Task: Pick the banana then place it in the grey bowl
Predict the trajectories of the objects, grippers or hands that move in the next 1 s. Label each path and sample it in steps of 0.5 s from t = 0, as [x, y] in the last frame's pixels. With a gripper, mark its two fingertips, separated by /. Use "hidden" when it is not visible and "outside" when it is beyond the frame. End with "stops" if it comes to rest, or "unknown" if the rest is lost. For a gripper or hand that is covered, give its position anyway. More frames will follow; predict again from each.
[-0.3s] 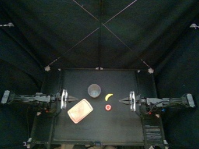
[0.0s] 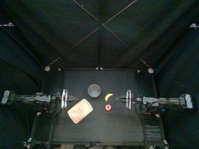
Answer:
left gripper: [79, 99]/[79, 99] [80, 95]/[80, 96] [80, 94]/[80, 94]
right gripper: [115, 98]/[115, 99] [113, 90]/[113, 94] [108, 92]/[112, 97]

